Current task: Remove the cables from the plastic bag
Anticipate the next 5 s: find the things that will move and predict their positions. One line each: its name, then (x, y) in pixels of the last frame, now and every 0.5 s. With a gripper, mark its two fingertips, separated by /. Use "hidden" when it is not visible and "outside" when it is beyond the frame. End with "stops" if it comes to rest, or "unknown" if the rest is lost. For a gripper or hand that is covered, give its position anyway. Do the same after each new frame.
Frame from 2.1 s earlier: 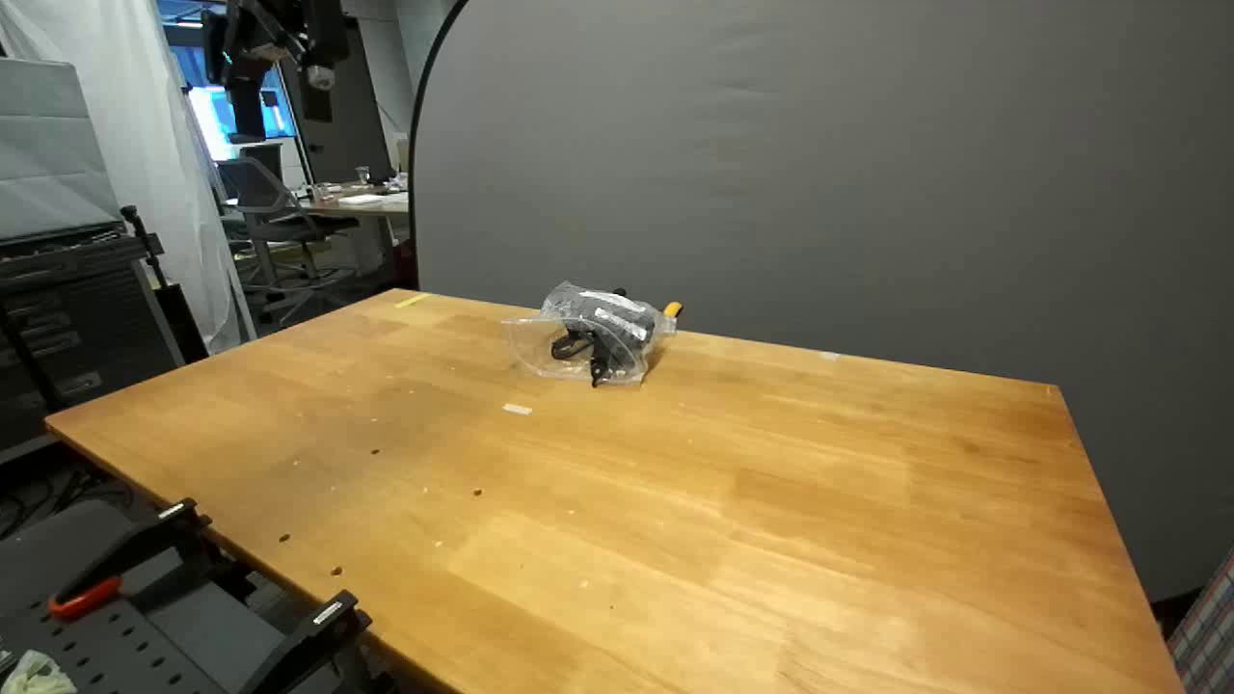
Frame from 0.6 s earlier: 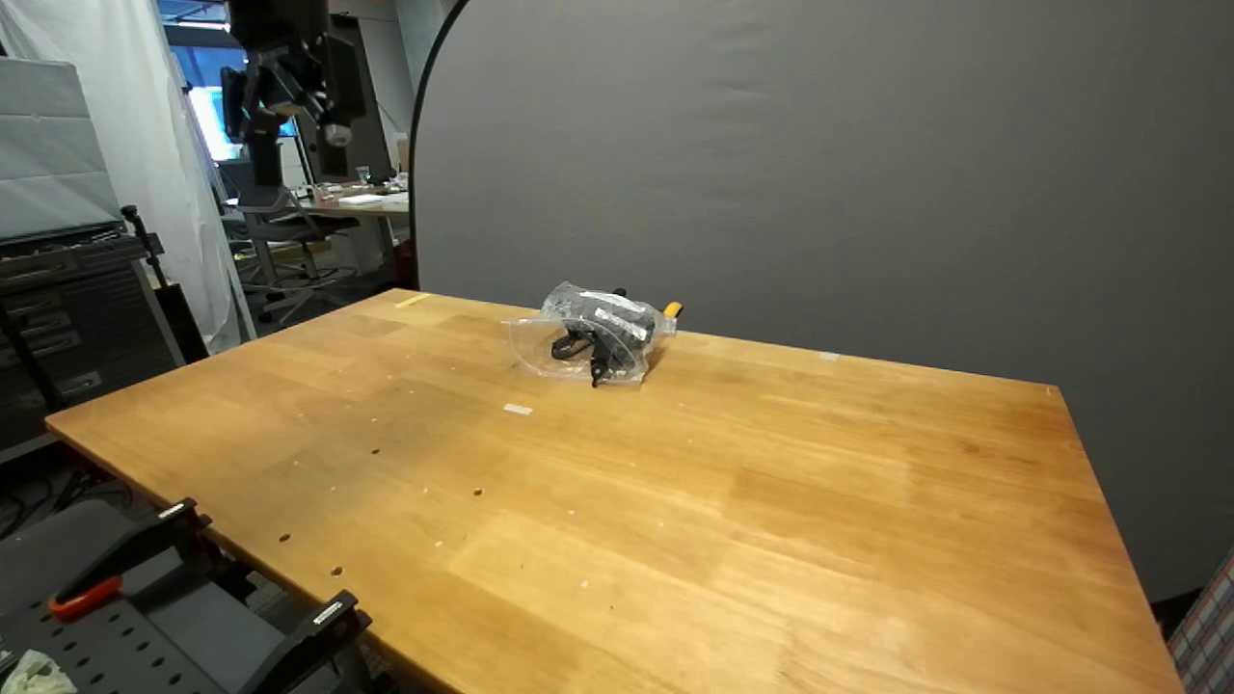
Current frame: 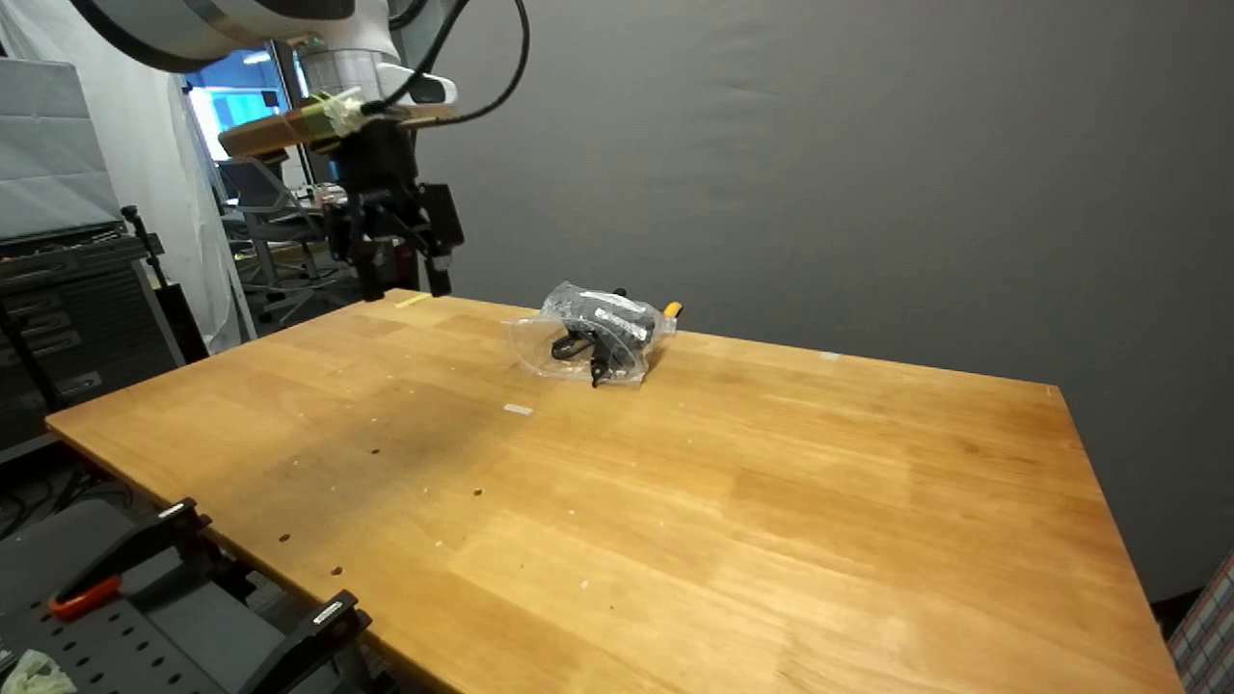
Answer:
gripper: (445, 296)/(381, 302) (504, 352)/(444, 350) (536, 353)/(480, 349) (560, 364)/(505, 357) (574, 346)/(518, 344) (599, 357)/(543, 355) (608, 337)/(553, 336) (603, 335)/(548, 338) (606, 335)/(554, 346) (605, 323)/(555, 340) (609, 310)/(561, 330)

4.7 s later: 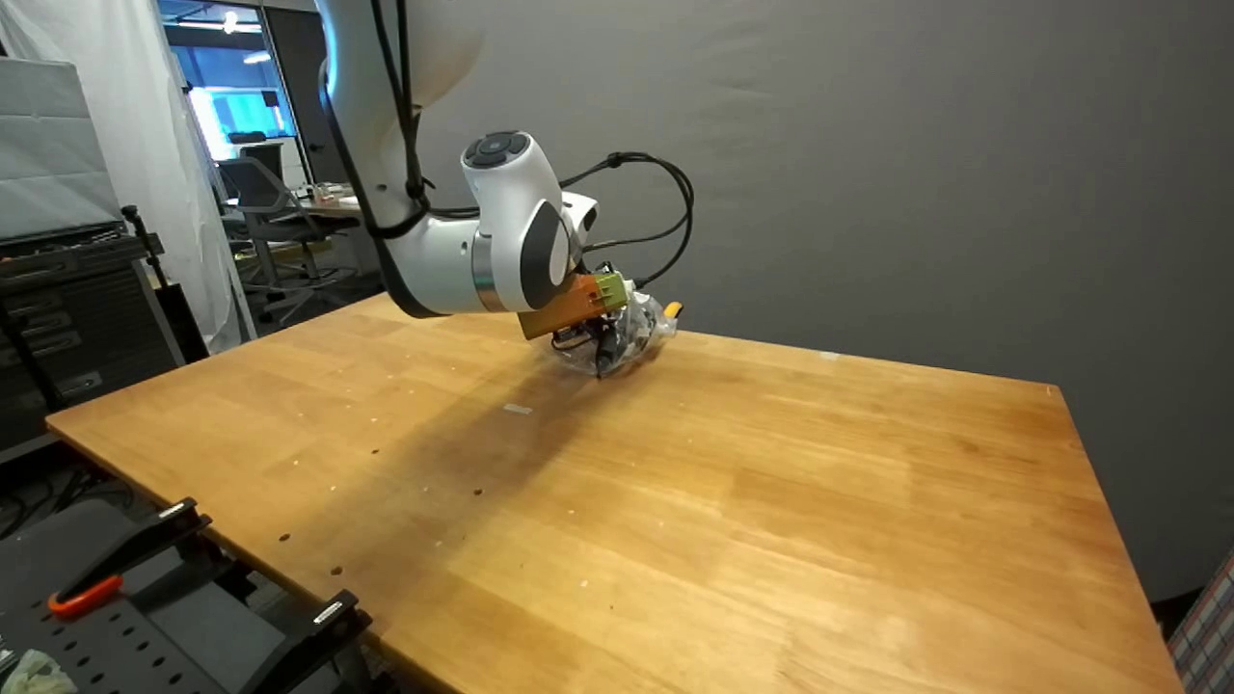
black cable harness: (605, 335) (606, 336) (611, 337) (609, 338) (608, 339) (580, 344) (560, 348) (523, 357) (502, 340) (470, 302) (383, 270)
clear plastic bag: (609, 328) (608, 328) (611, 328) (609, 328) (608, 328) (591, 331) (578, 335) (565, 337) (565, 350) (564, 360) (560, 363)
gripper: (605, 314)/(557, 332) (613, 313)/(567, 332) (603, 321)/(581, 329) (599, 323)/(587, 327) (598, 324)/(587, 329) (575, 317)/(569, 318) (551, 319)/(545, 320) (529, 302)/(522, 303) (492, 237)/(484, 238) (443, 136)/(434, 137) (346, 61)/(338, 64)

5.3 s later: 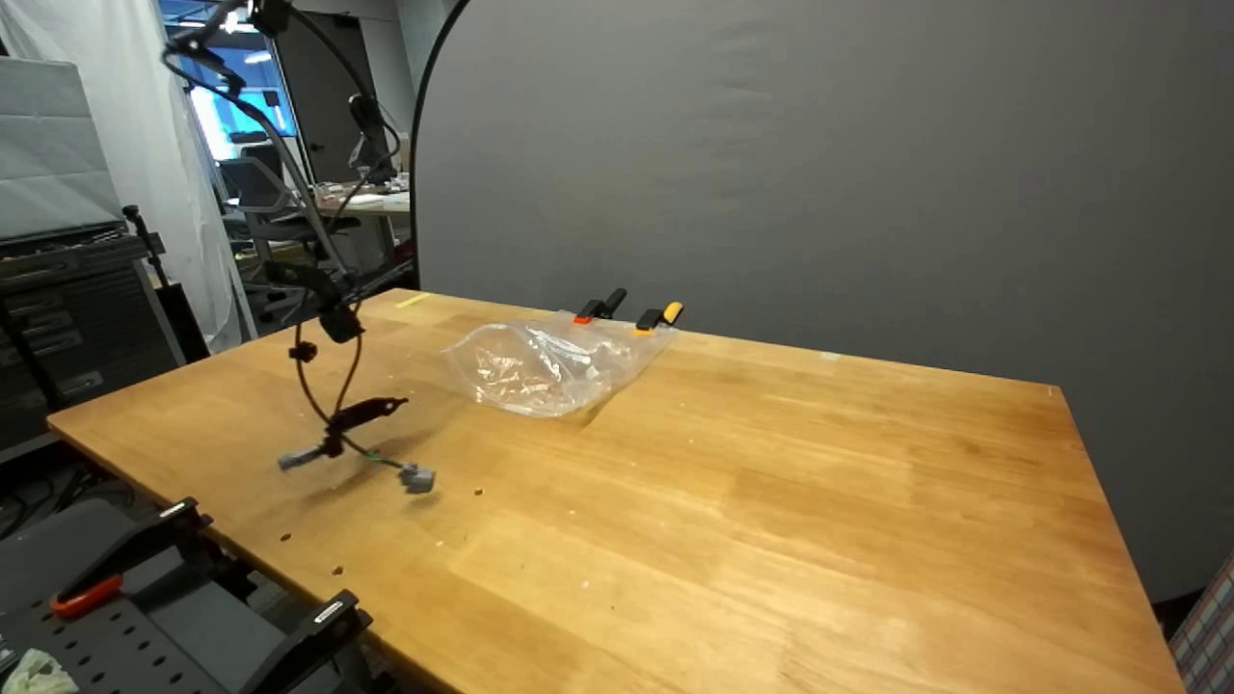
black cable harness: (308, 251) (244, 229) (238, 257) (272, 309) (328, 362) (360, 337) (382, 335) (422, 322) (411, 382) (383, 382) (355, 382)
gripper: (273, 20)/(266, 24) outside (197, 45)/(192, 45) (261, 155)/(256, 154) (320, 205)/(317, 202) (352, 195)/(348, 192) (398, 193)/(393, 193) (407, 135)/(399, 138) (371, 194)/(361, 195) (334, 262)/(326, 259) (283, 249)/(277, 244)

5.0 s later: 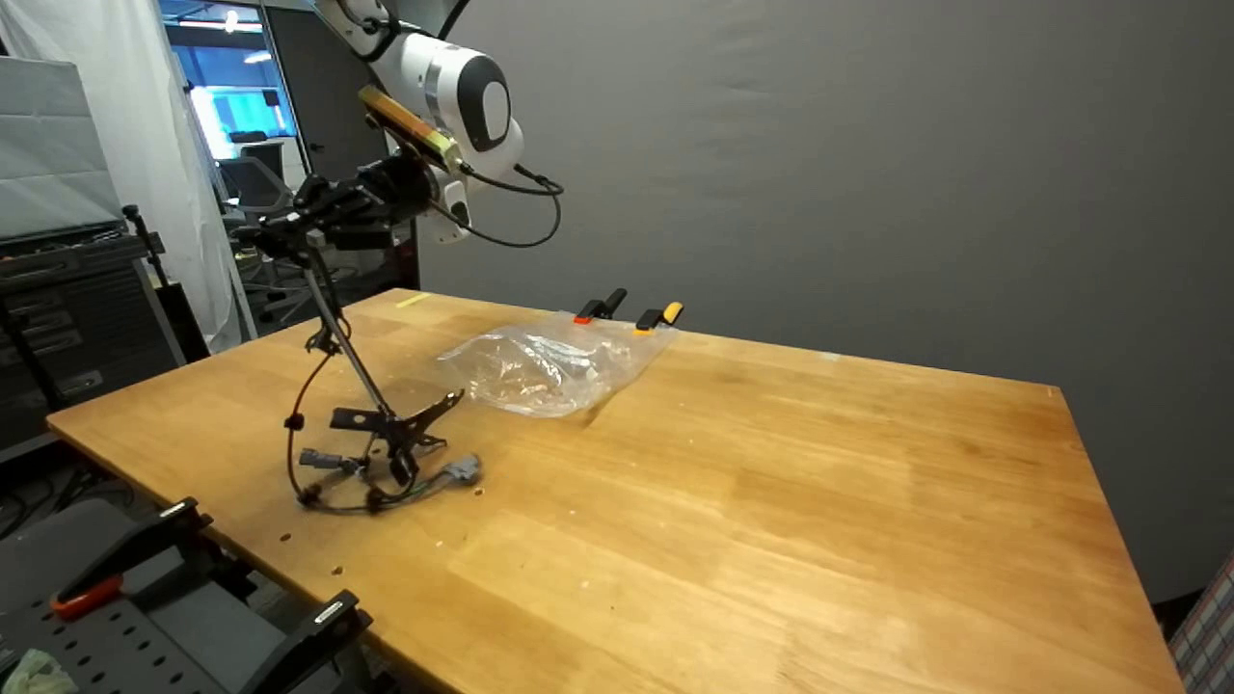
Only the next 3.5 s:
black cable harness: (355, 382) (326, 358) (351, 372) (364, 381) (373, 384) (383, 386) stops
gripper: (283, 249)/(277, 244) (320, 241)/(316, 237) (391, 310)/(388, 307) (450, 316)/(441, 308) (491, 264)/(450, 249) (513, 190)/(459, 189) (534, 93)/(482, 107) (596, 0)/(547, 38)

